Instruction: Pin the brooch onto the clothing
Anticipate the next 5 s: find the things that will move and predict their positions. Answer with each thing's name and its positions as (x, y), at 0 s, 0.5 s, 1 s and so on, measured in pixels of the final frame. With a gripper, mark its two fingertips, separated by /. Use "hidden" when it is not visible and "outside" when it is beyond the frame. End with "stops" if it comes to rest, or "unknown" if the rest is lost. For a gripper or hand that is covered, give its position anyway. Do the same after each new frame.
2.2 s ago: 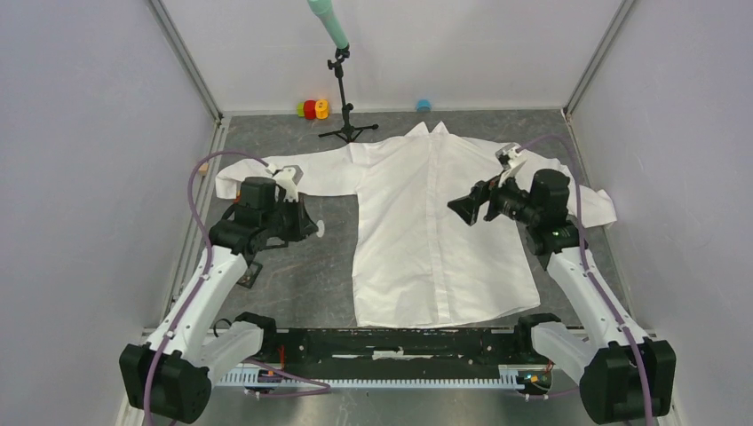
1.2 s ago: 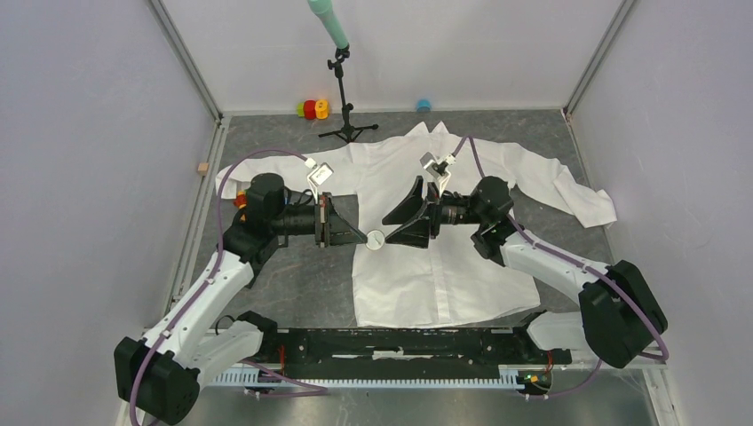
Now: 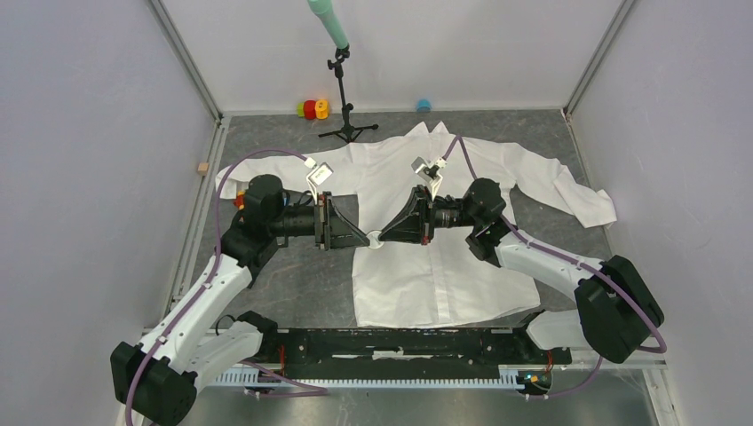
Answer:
round brooch: (375, 239) (374, 238) (376, 240) (386, 225) (394, 213) (404, 223) (407, 230) stops
robot's left gripper: (367, 237)/(369, 241) (371, 244)/(373, 246) (374, 246)/(375, 247) (383, 238)/(383, 238) (393, 214)/(393, 214) (403, 229)/(403, 229) (406, 236)/(406, 236) stops
robot's right gripper: (379, 235)/(379, 235) (379, 234)/(379, 234) (379, 237)/(379, 237) (383, 237)/(385, 218) (410, 232)/(416, 200) (407, 243)/(408, 217) (407, 232)/(408, 220) (406, 230)/(407, 223) (406, 229)/(407, 227) (403, 233)/(405, 226) (410, 243)/(419, 213)

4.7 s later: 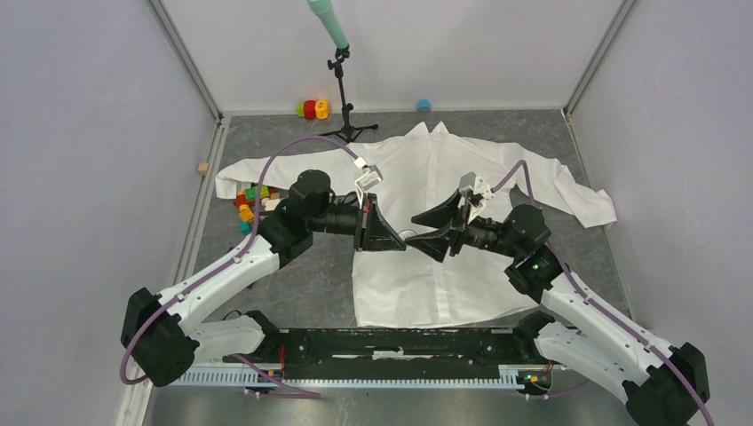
round brooch: (407, 238) (406, 232) (385, 207) (368, 189) (361, 187) (359, 186) (357, 185) (362, 176) (369, 166) (372, 165) (376, 172)
robot's left gripper: (406, 245)/(406, 245) (404, 238)/(404, 238) (387, 212)/(387, 212) (366, 195)/(366, 195) (362, 193)/(362, 193) (359, 191)/(359, 191) (358, 192)/(358, 192) (359, 190)/(359, 190) (370, 171)/(370, 171) (375, 171)/(375, 171) (377, 177)/(377, 177)
robot's right gripper: (405, 240)/(410, 220) (412, 237)/(425, 207) (426, 216)/(453, 203) (417, 253)/(440, 242) (427, 292)/(446, 283) (436, 308)/(440, 306) (412, 286)/(440, 273) (425, 220)/(458, 210) (422, 183)/(450, 175) (406, 175)/(425, 169) (404, 193)/(421, 187)

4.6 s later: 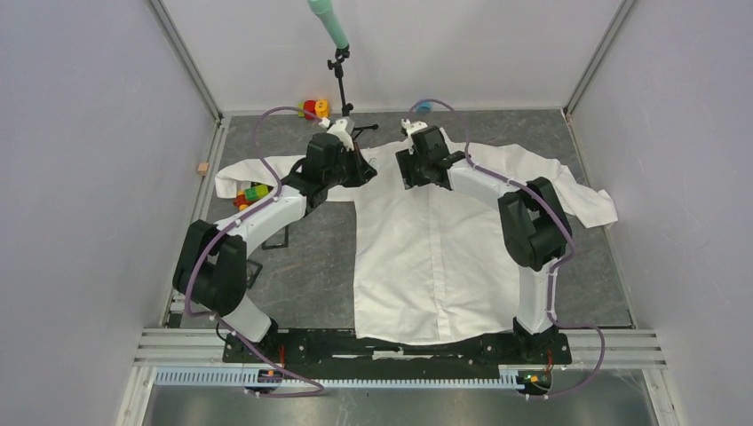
white shirt: (433, 229) (433, 229) (433, 229) (433, 232) (433, 234) (433, 236) (432, 236) (432, 237) (432, 237) (432, 237) (431, 251)
round brooch: (373, 165) (377, 175) (381, 184) (388, 190) (393, 196) (395, 200) (398, 201) (398, 202) (400, 202) (400, 194) (399, 204)
robot's left gripper: (376, 172)/(376, 172) (378, 177)/(378, 177) (381, 183)/(381, 183) (392, 195)/(392, 195) (393, 200)/(393, 200) (396, 202)/(396, 202) stops
robot's right gripper: (406, 181)/(424, 174) (405, 196)/(422, 190) (413, 196)/(414, 196) (415, 202)/(415, 202) (409, 202)/(409, 202) (403, 201)/(403, 201) (400, 201)/(400, 201) (400, 210)/(400, 210) (401, 212)/(401, 212) (401, 213)/(408, 209) (412, 216)/(431, 194)

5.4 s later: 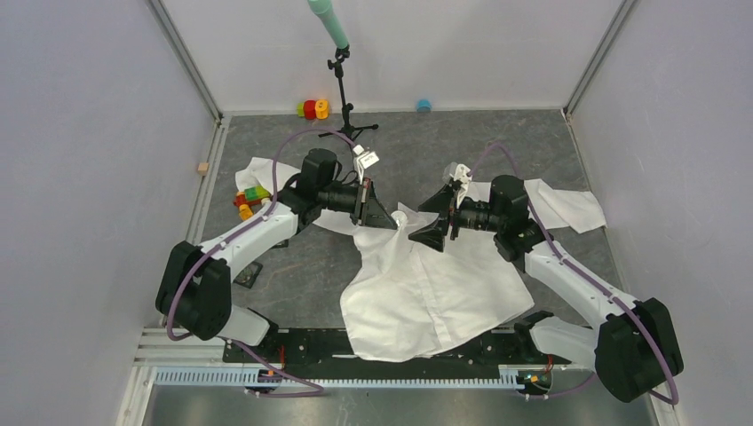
round brooch: (399, 219) (401, 229) (400, 231) (399, 235) (399, 235) (400, 234) (400, 232) (401, 230) (399, 227) (396, 224) (393, 229)
robot's left gripper: (397, 226)/(397, 226) (398, 237)/(398, 237) (398, 240)/(398, 240) (399, 245)/(399, 245) (399, 244)/(399, 244) (399, 242)/(399, 242) (400, 239)/(400, 239) (401, 235)/(401, 235) (400, 232)/(400, 232) (392, 231)/(392, 231) (389, 231)/(390, 232)
robot's right gripper: (409, 235)/(417, 209) (403, 241)/(405, 220) (400, 236)/(400, 225) (400, 236)/(400, 233) (400, 235)/(400, 233) (401, 233)/(401, 231) (403, 231)/(403, 229) (404, 228)/(405, 226) (405, 226)/(406, 223) (409, 231)/(416, 215) (408, 234)/(418, 211)

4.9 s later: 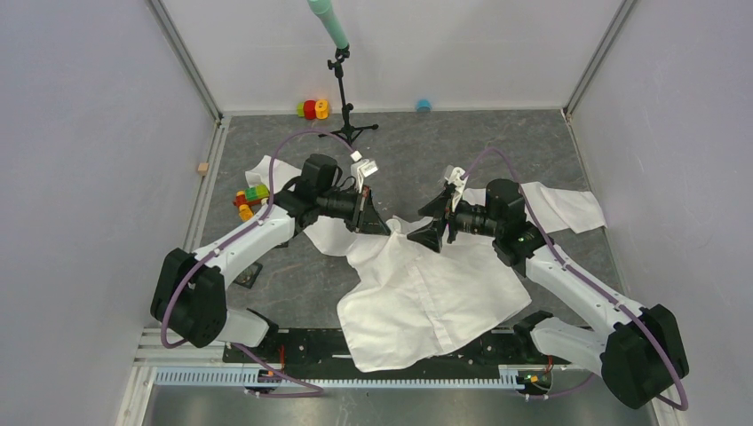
round brooch: (394, 226) (387, 255) stops
second round brooch: (247, 274) (247, 274) (247, 274) (247, 274) (249, 270) (251, 265) (254, 260) hidden (286, 226) (347, 207) (383, 223)
small black display case: (247, 274) (247, 274) (247, 274) (247, 274) (248, 270) (250, 265) stops
robot's left gripper: (390, 232)/(390, 232) (345, 205)/(370, 212) (259, 241)/(288, 224) (227, 277)/(250, 253) (230, 280)/(247, 261) (244, 274)/(252, 264) (249, 263)/(254, 257) (247, 258)/(247, 258) (283, 223)/(283, 223) (351, 209)/(351, 209) (380, 226)/(380, 226)
robot's right gripper: (408, 235)/(418, 212) (427, 207)/(451, 188) (455, 200)/(487, 188) (485, 190)/(519, 184) (487, 192)/(520, 187) (487, 193)/(520, 189) (488, 193)/(521, 189) (488, 193)/(521, 189) (467, 194)/(496, 181) (414, 209)/(426, 182) (404, 225)/(408, 199)

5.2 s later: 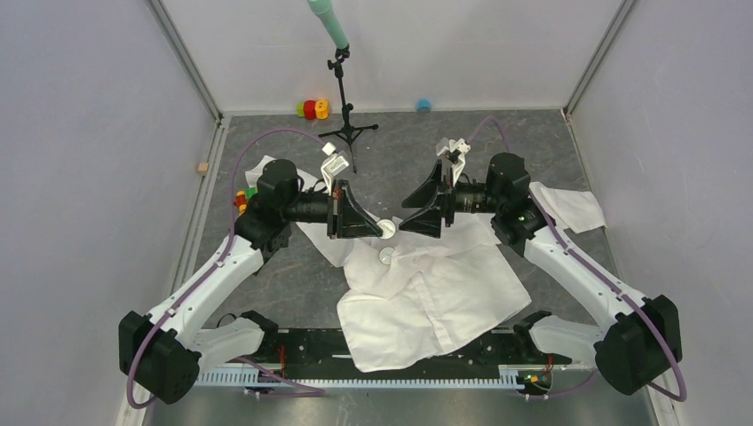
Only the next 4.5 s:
second round brooch: (386, 229) (385, 233) (385, 232) (386, 227) (386, 227) (367, 220) (347, 212) (341, 211) (348, 216) (351, 225)
robot's left gripper: (383, 231)/(383, 231) (383, 235)/(383, 235) (383, 236)/(383, 236) (384, 231)/(384, 231) (385, 231)/(385, 231) (368, 224)/(368, 224) (340, 214)/(340, 214) (337, 215)/(337, 215) (350, 217)/(350, 217) (350, 227)/(350, 227)
robot's right gripper: (399, 226)/(401, 204) (392, 233)/(392, 218) (389, 231)/(389, 224) (388, 225)/(389, 222) (389, 226)/(392, 219) (395, 225)/(409, 201) (385, 237)/(401, 226) (388, 253)/(390, 252) (375, 203)/(375, 202) (373, 203)/(391, 192)

